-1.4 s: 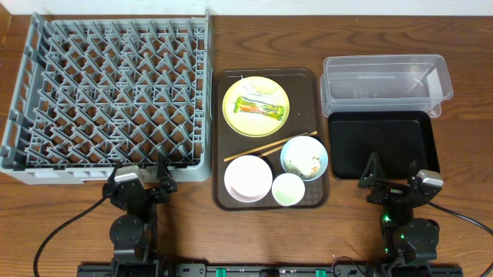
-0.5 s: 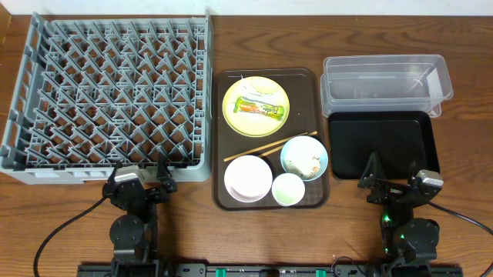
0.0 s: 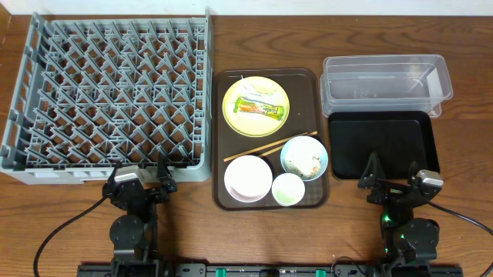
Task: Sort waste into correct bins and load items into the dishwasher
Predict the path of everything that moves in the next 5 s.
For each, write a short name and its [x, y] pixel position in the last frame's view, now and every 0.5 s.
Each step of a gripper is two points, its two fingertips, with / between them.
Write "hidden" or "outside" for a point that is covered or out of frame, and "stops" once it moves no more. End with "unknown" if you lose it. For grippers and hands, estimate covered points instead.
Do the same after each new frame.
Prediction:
green and orange snack wrapper: [259, 109] [259, 109] [259, 109] [259, 109] [259, 109] [259, 109] [259, 109] [259, 109] [259, 107] [260, 106] [266, 77]
crumpled white napkin: [260, 98] [260, 98] [260, 98] [260, 98] [260, 98] [260, 98] [260, 98] [260, 98] [260, 98] [259, 98] [263, 71]
robot's right gripper: [374, 153]/[410, 163] [374, 153]/[410, 163] [374, 153]/[410, 163] [367, 150]/[405, 152] [361, 112]/[406, 104] [320, 51]/[356, 40] [254, 55]/[282, 37] [239, 106]/[256, 82] [246, 120]/[261, 98] [254, 112]/[257, 108] [259, 84]/[259, 84]

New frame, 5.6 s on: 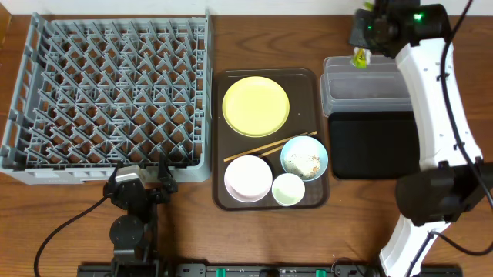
green and orange snack wrapper: [363, 37] [377, 69] [372, 73] [363, 79] [359, 79] hidden hidden hidden [359, 79] stops
crumpled white napkin: [367, 42] [383, 74] [381, 83] [375, 91] [371, 94] stops
robot's right gripper: [366, 38]/[366, 38] [384, 63]/[384, 63] [377, 73]/[378, 74] [371, 64]/[381, 84] [347, 34]/[375, 46] [281, 87]/[313, 85] [275, 115]/[296, 117] [275, 140]/[293, 143] [275, 150]/[287, 151] [275, 151]/[286, 153] [277, 154]/[282, 155]

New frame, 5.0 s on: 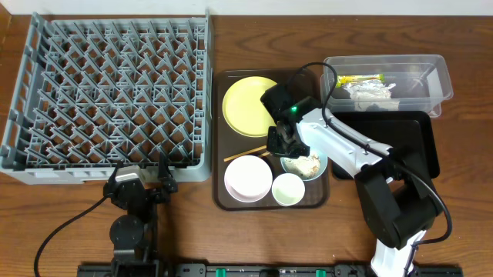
light blue bowl: [304, 158] [304, 152] [307, 143] [321, 133] [349, 125] [361, 127] [368, 131] [374, 132] [379, 126] [384, 122] [384, 127]
rice and food scraps: [303, 162] [303, 157] [306, 149] [320, 139] [349, 132] [363, 137] [374, 146] [380, 151] stops
robot's right gripper: [277, 154]/[282, 155] [280, 154]/[280, 154] [280, 148]/[280, 148] [292, 135]/[292, 135] [330, 126]/[330, 126] [340, 133]/[340, 133] [354, 138]/[354, 138] [372, 129]/[372, 129] [382, 119]/[382, 119] [382, 127]/[382, 127] [385, 130]/[385, 130]

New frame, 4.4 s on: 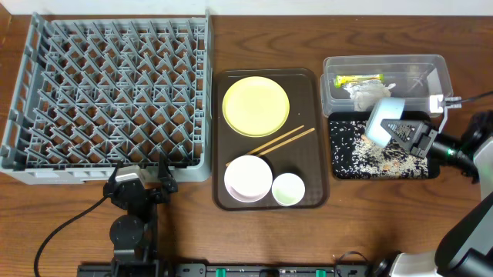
light blue bowl: [384, 122] [384, 126] [384, 131] [383, 134] [379, 130] [371, 121] [351, 113] [326, 107] [315, 110] [314, 106] [309, 120]
robot's right gripper: [381, 124]/[381, 124] [384, 131]/[384, 131] [385, 130]/[385, 130] [387, 128]/[387, 128] [388, 126]/[388, 126] [381, 122]/[381, 122] [326, 103]/[326, 103] [309, 111]/[309, 111] [295, 108]/[295, 108] [287, 112]/[287, 112] [286, 126]/[286, 126]

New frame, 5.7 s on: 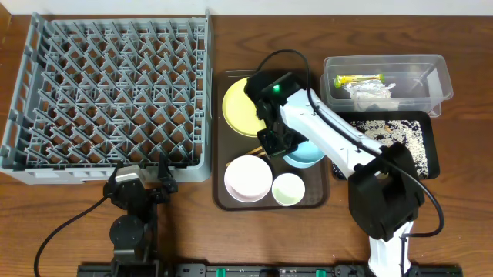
light blue bowl: [303, 145] [304, 155] [301, 156] stops
white cup: [288, 189] [288, 189] [288, 190] [288, 190] [288, 190] [288, 190] [288, 190] [288, 190] [288, 190] [287, 191] [292, 151]
robot's left gripper: [120, 158]/[158, 152] [120, 158]/[158, 152] [120, 158]/[158, 152] [120, 158]/[158, 152] [120, 158]/[158, 152] [120, 158]/[158, 152] [120, 158]/[158, 152] [120, 158]/[158, 152] [120, 158]/[158, 152] [120, 158]/[158, 152] [130, 151]/[167, 148]
robot's right gripper: [281, 156]/[281, 156] [282, 163]/[284, 161] [272, 146]/[280, 143] [269, 100]/[282, 96] [273, 117]/[286, 114] [287, 137]/[296, 133] [290, 167]/[304, 161] [297, 179]/[308, 174] [296, 189]/[305, 185] [296, 190]/[296, 190] [306, 159]/[306, 159]

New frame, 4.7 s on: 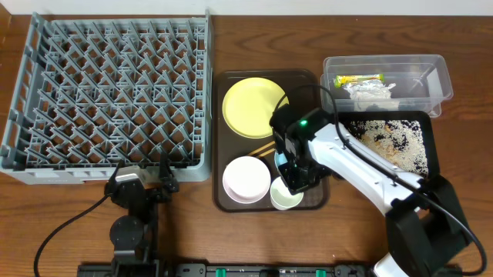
white cup: [287, 192] [296, 123] [288, 112] [274, 103] [250, 104] [237, 115] [228, 125] [225, 131] [225, 130] [223, 128] [200, 116]
robot's left gripper: [122, 156]/[160, 152] [143, 146]/[173, 142] [193, 113]/[203, 108] [220, 139]/[210, 112] [220, 140]/[215, 117] [226, 139]/[223, 124] [227, 137]/[225, 122] [225, 137]/[223, 125] [225, 138]/[223, 125] [223, 134]/[221, 123] [203, 123]/[203, 114]
robot's right gripper: [299, 192]/[299, 192] [313, 121]/[313, 121] [304, 105]/[304, 105] [291, 98]/[291, 98] [263, 104]/[263, 104] [246, 117]/[246, 117] [240, 124]/[240, 124] [237, 131]/[237, 131] [238, 133]/[238, 133] [237, 134]/[242, 130] [259, 118]/[268, 116]

